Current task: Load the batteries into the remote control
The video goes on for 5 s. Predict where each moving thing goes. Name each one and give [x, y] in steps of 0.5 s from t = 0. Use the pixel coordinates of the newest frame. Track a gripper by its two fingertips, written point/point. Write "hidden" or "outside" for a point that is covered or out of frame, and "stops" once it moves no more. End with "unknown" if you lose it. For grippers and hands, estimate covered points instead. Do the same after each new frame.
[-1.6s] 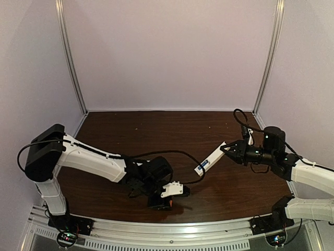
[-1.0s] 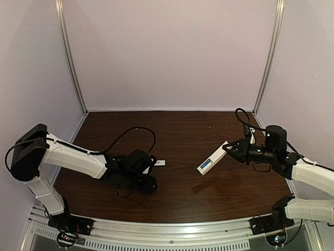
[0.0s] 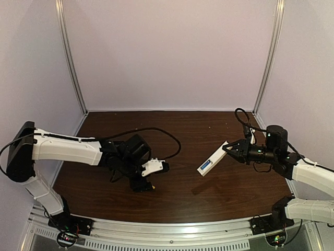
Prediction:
white remote control: [213, 158] [213, 159] [212, 159] [212, 159] [209, 163] [202, 162] [198, 161] [195, 163] stops
orange battery: [150, 186] [150, 187] [150, 188] [151, 190] [166, 162] [181, 156] [179, 156] [181, 164] [184, 168] stops
blue battery: [205, 165] [205, 166] [204, 166] [204, 166] [200, 168] [193, 168] [190, 167] [186, 169] stops
robot's left gripper: [149, 176]/[152, 190] [150, 179]/[149, 188] [151, 184]/[150, 189] [152, 189]/[152, 191] [166, 161]/[167, 162] [181, 154]/[182, 155] [179, 155]/[180, 156] [181, 163]/[182, 164] [182, 168]/[184, 169] [183, 168]/[184, 170] [183, 168]/[186, 171]
robot's right gripper: [223, 147]/[225, 149] [222, 148]/[224, 150] [222, 149]/[223, 152] [222, 148]/[223, 151] [218, 152]/[219, 154] [211, 151]/[212, 154] [207, 150]/[208, 153] [204, 152]/[205, 154] stops

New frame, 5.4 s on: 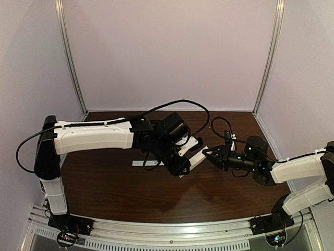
white remote control: [194, 162] [193, 162] [192, 165] [191, 168] [190, 169] [188, 170] [188, 170] [187, 171] [186, 172] [186, 171] [185, 169]
orange battery: [186, 170] [185, 170] [184, 174] [183, 178] [182, 179] [181, 181] [181, 181] [181, 183] [181, 183] [181, 182] [181, 180]
robot's left gripper: [183, 167]/[188, 172] [179, 162]/[186, 170] [174, 137]/[188, 155] [166, 151]/[164, 175] [176, 178]/[171, 190] [179, 180]/[176, 188] [179, 181]/[177, 188] [179, 182]/[178, 186] [181, 183]/[180, 186] [186, 183]/[185, 186] [180, 161]/[179, 174]
robot's right gripper: [203, 151]/[204, 154] [203, 151]/[203, 154] [202, 153]/[203, 156] [202, 156]/[202, 160] [199, 155]/[199, 158] [197, 156]/[197, 160] [196, 155]/[196, 159] stops

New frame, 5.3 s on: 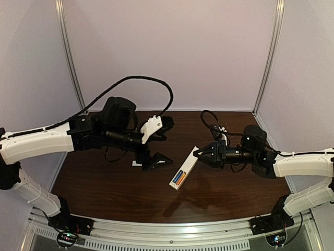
white remote control: [185, 168] [184, 165] [185, 165] [186, 165] [187, 167] [191, 168] [194, 170] [196, 168] [196, 166] [197, 164] [198, 161]
orange battery: [181, 178] [180, 176] [181, 176] [181, 176] [182, 178] [187, 179] [190, 181] [191, 178] [191, 176] [191, 172] [192, 169]
blue battery: [178, 177] [178, 174] [178, 174] [179, 174] [179, 176] [184, 178] [187, 179] [189, 176] [189, 174] [190, 171] hidden
robot's left gripper: [166, 140]/[172, 163] [172, 161]/[177, 173] [176, 169]/[181, 176] [179, 170]/[182, 174] [175, 153]/[184, 166] [155, 136]/[167, 145] [135, 140]/[147, 152] [142, 153]/[146, 164] [154, 145]/[158, 159] [177, 152]/[183, 168] [185, 156]/[195, 168]
robot's right gripper: [194, 153]/[194, 156] [193, 151]/[194, 153] [193, 151]/[194, 153] [194, 151]/[194, 153] [195, 152]/[196, 154] [201, 153]/[202, 155] [202, 157]/[203, 159] [205, 152]/[207, 154] [204, 152]/[206, 154] [206, 152]/[208, 154] [207, 150]/[208, 152]

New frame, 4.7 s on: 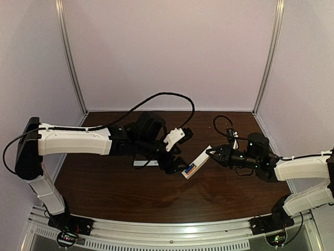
white remote control: [198, 162] [198, 161] [196, 161] [190, 167] [185, 173] [180, 179] [175, 184] stops
orange battery: [192, 170] [192, 168] [190, 169] [183, 174] [177, 179] [171, 183] [167, 187] stops
blue battery: [190, 168] hidden [187, 167] [181, 172] [175, 177] [170, 181] [166, 185] stops
robot's left gripper: [180, 153]/[188, 167] [188, 153]/[197, 164] [196, 156]/[202, 163] [194, 162]/[198, 166] [178, 178]/[181, 183] [176, 181]/[180, 186] [174, 165]/[181, 176] [150, 152]/[152, 162] [154, 156]/[154, 166] [158, 160]/[158, 169] [158, 162]/[158, 166]
robot's right gripper: [207, 151]/[208, 153] [206, 150]/[208, 152] [205, 151]/[207, 153] [204, 150]/[209, 156] [214, 144]/[220, 151] [214, 146]/[222, 153] stops

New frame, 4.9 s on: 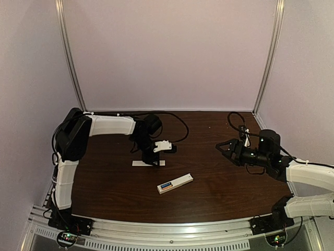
white battery cover: [149, 163] [149, 165] [149, 166] [149, 166] [154, 168] [161, 171] [166, 177] stops
robot's left gripper: [158, 161]/[158, 167] [159, 163]/[159, 167] [157, 162]/[159, 171] [158, 164]/[159, 169] [161, 164]/[162, 169] [170, 167]/[171, 171] [177, 173]/[179, 178] [165, 163]/[173, 175] [131, 130]/[148, 138] [124, 136]/[142, 141] [119, 137]/[137, 141]
robot's right gripper: [216, 146]/[222, 152] [216, 149]/[222, 156] [215, 150]/[221, 157] [215, 150]/[221, 156] [215, 150]/[221, 156] [214, 151]/[221, 157] [211, 160]/[215, 164] [209, 159]/[213, 162] [185, 156]/[192, 154] [158, 179]/[167, 172] [158, 180]/[167, 173]

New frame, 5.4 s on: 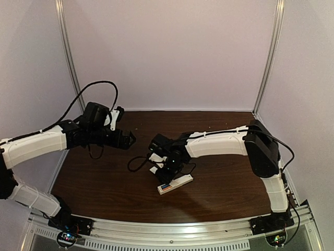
white battery cover: [164, 177] [167, 169] [179, 160] [181, 165] [184, 169] [188, 174] [189, 174] [184, 174] [177, 180] [175, 182] [172, 181]
robot's left gripper: [117, 136]/[135, 140] [117, 150]/[133, 152] [134, 179]/[148, 187] [155, 197]/[164, 205] [163, 199]/[170, 206] [163, 190]/[171, 197] [159, 182]/[168, 188] [136, 166]/[149, 170] [125, 170]/[141, 171] stops
robot's right gripper: [162, 182]/[168, 175] [166, 174]/[171, 170] [178, 163]/[183, 160] [180, 169]/[183, 166] [183, 173]/[187, 170] [188, 178]/[192, 175] [189, 180]/[193, 177] [184, 178]/[187, 173] [179, 184]/[181, 179] [177, 187]/[179, 181] [174, 186]/[175, 180]

